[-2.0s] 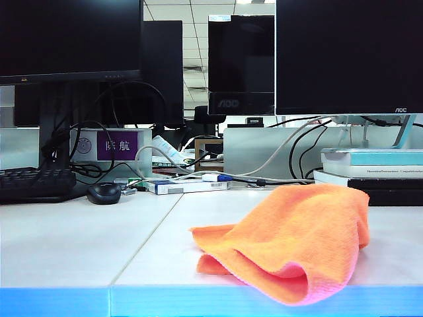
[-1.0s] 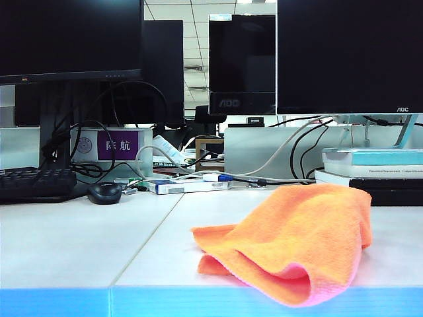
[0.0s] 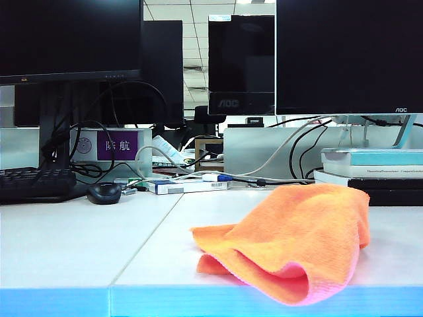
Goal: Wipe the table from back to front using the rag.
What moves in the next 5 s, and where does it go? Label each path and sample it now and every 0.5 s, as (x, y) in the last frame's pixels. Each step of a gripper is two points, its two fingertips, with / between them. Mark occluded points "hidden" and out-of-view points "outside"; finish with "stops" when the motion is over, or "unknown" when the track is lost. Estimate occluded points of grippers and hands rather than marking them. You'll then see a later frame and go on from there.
orange rag: (294, 241) (294, 241) (294, 241) (294, 241) (297, 244) (298, 244) (278, 255) (277, 255) (289, 242) (292, 229) (282, 218)
robot's right gripper: outside outside (315, 42)/(317, 43) (287, 176)/(304, 174) (300, 235)/(319, 228) (315, 250)/(318, 249) (292, 266)/(295, 264) (293, 267)/(297, 266) (296, 263)/(301, 262) (307, 243)/(312, 242) (284, 239)/(288, 239)

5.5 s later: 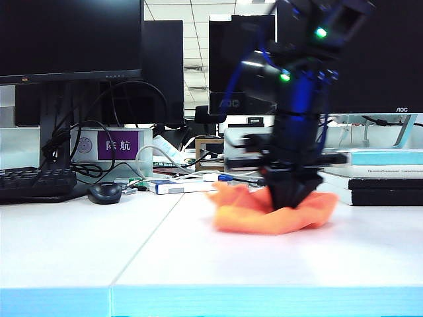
orange rag: (273, 208) (287, 204) (277, 199) (271, 195) (267, 191) (264, 189) (266, 187) (270, 186) (269, 185) (266, 184) (263, 183)
robot's right gripper: (275, 222)/(279, 222) (294, 215)/(298, 215) (279, 212)/(282, 211) (274, 207)/(277, 207) (270, 204)/(273, 203) (266, 201)/(269, 201) (270, 199)/(272, 199) (273, 197)/(275, 196) (270, 195)/(273, 194) (267, 194)/(269, 193) (264, 192)/(266, 192)

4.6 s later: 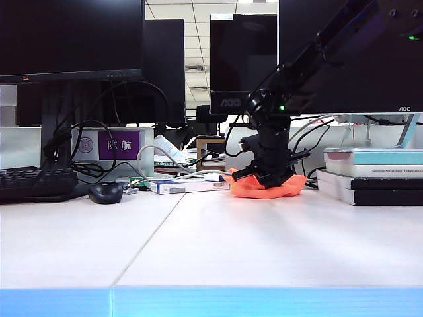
orange rag: (266, 184) (263, 183) (260, 182) (259, 182) (259, 182) (256, 182) (252, 184) stops
robot's right gripper: (266, 194)/(269, 193) (263, 192)/(266, 192) (261, 191)/(263, 190) (261, 191)/(263, 191) (259, 192)/(261, 191) (250, 191)/(273, 186) (242, 179)/(265, 173) (234, 153)/(262, 149) (245, 124)/(246, 124) (237, 91)/(238, 91) outside

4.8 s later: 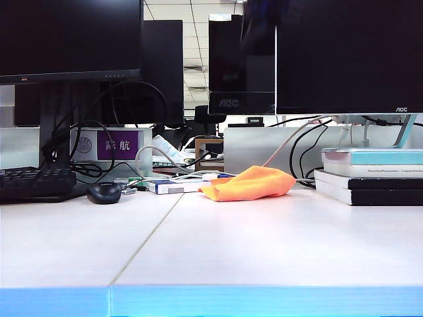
robot's left gripper: outside outside outside outside outside (65, 1)/(65, 0) (39, 86)/(39, 86) outside stops
robot's right gripper: (238, 47)/(239, 48) outside outside outside outside outside outside outside outside outside outside

